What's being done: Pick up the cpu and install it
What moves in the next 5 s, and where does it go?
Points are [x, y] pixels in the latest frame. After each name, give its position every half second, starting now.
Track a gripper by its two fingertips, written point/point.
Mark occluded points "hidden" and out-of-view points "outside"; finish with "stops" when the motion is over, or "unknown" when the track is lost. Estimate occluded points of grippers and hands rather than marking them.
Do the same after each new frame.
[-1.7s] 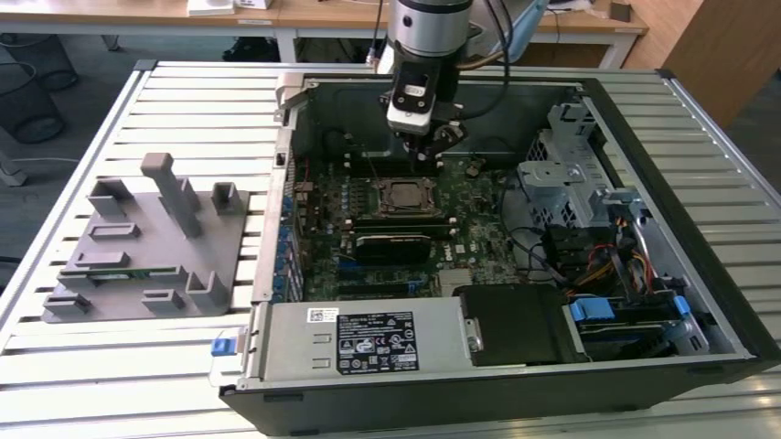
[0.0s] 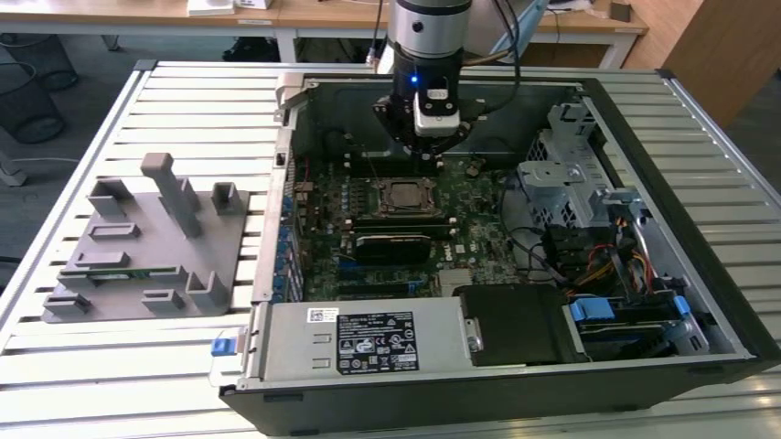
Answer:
gripper: [416, 174]/[416, 174] [417, 174]/[416, 174] [417, 174]/[416, 174] [417, 174]/[417, 174] [417, 174]/[417, 174] [416, 174]/[415, 174] [413, 173]/[413, 173] [409, 171]/[408, 171] [404, 171]/[404, 171] [401, 171]/[400, 171] [395, 171]/[395, 171]

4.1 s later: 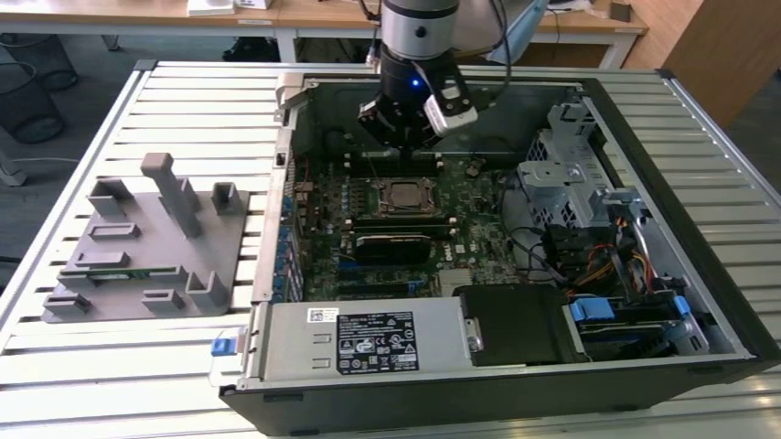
gripper: [403, 171]/[403, 171] [400, 171]/[400, 171] [395, 171]/[394, 171] [394, 172]/[394, 172] [386, 172]/[386, 172] [376, 172]/[375, 172] [369, 172]/[369, 172] [365, 172]/[364, 172] [362, 171]/[361, 171] [359, 169]/[359, 169] [357, 166]/[357, 166]

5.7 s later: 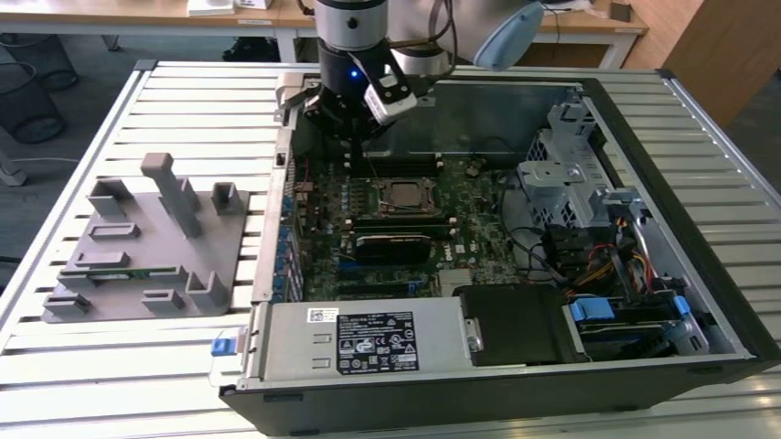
metal CPU socket lever: [371, 166] [371, 166] [372, 165] [376, 164] [382, 165] [389, 167] [397, 169] stops
gripper: [355, 164]/[355, 164] [356, 163]/[355, 163] [360, 162]/[359, 162] [367, 162]/[367, 162] [375, 162]/[375, 162] [375, 162]/[375, 162] [375, 160]/[375, 160] [375, 157]/[375, 157] [377, 159]/[376, 159] [379, 160]/[379, 160] [385, 161]/[384, 161]

